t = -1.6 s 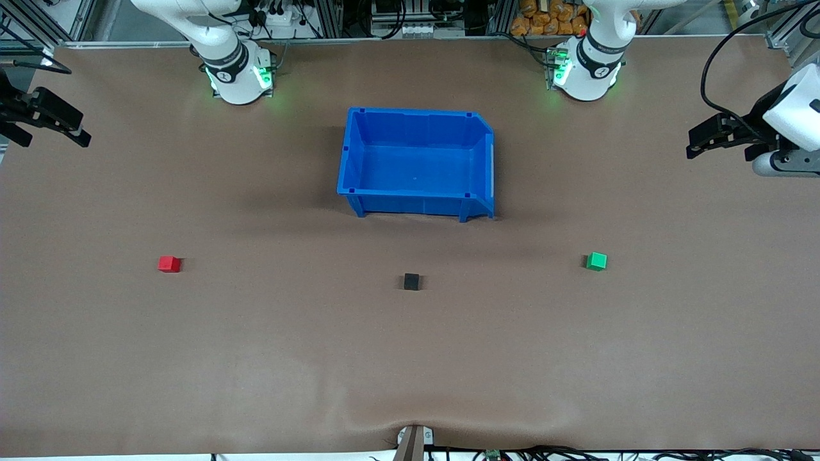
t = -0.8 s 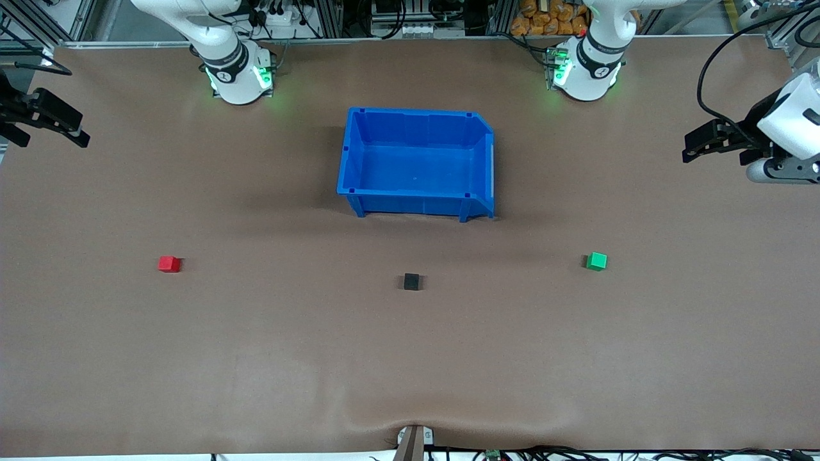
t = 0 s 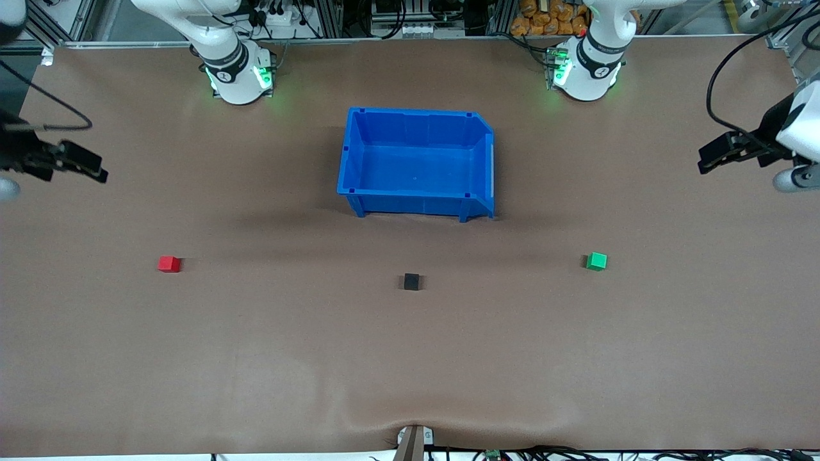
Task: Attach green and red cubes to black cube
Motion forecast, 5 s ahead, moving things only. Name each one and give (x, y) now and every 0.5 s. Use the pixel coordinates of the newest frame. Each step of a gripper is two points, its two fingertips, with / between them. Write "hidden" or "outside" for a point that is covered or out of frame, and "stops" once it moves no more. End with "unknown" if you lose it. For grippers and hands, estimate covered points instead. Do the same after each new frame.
red cube: (169, 264) (169, 264) (169, 264) (169, 264) (169, 264) (220, 266) (276, 267) (335, 278) (376, 283) (387, 281) (396, 278)
green cube: (596, 261) (596, 261) (596, 261) (596, 261) (596, 261) hidden hidden hidden (550, 273) (491, 269) (465, 273)
left gripper: (105, 181)/(101, 163) (136, 219)/(136, 204) (168, 258)/(170, 246) (177, 273)/(178, 260) (178, 273)/(177, 260) (223, 278)/(219, 258) (274, 284)/(265, 256) (333, 293)/(328, 263) (372, 298)/(372, 268) (383, 297)/(383, 266) (390, 294)/(392, 264)
right gripper: (701, 172)/(701, 152) (657, 218)/(657, 202) (613, 265)/(614, 253) (582, 272)/(584, 261) (580, 272)/(575, 259) (583, 270)/(577, 257) (587, 269)/(580, 255) (570, 279)/(576, 264) (544, 290)/(554, 263) (491, 290)/(491, 260) (469, 292)/(464, 261)

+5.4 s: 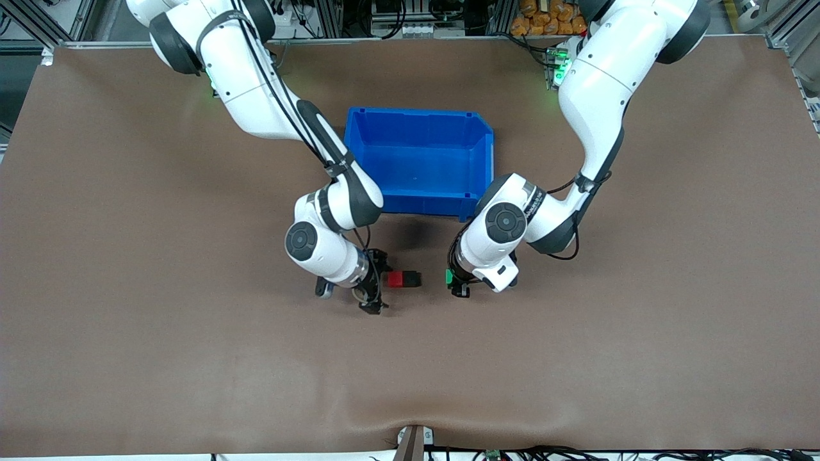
green cube: (454, 277) (434, 282) (430, 275) (430, 273) (427, 269) stops
left gripper: (384, 310)/(388, 265) (320, 316)/(315, 270) (188, 282)/(168, 246) (111, 207)/(112, 198) (105, 162)/(98, 142) (94, 154)/(86, 131) (94, 149)/(87, 125) (93, 145)/(88, 119) stops
right gripper: (459, 295)/(454, 262) (441, 298)/(433, 268) (437, 292)/(428, 261) (442, 289)/(428, 259) (438, 286)/(425, 255) (435, 285)/(423, 254) (433, 285)/(420, 254) (431, 287)/(418, 256) (430, 297)/(417, 252) (438, 307)/(431, 262) (459, 308)/(464, 266)

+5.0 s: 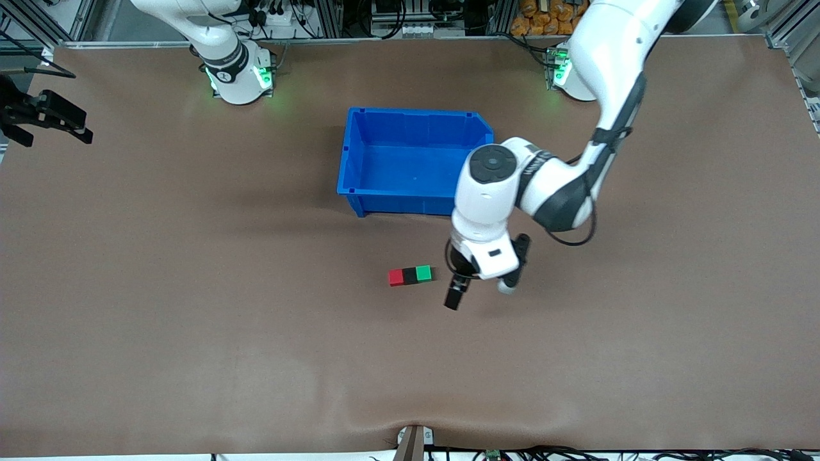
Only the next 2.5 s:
right gripper: (450, 307)/(454, 265) (543, 312)/(562, 270) (566, 248)/(565, 226) (626, 204)/(625, 182) (683, 161)/(683, 139) (690, 151)/(693, 127)

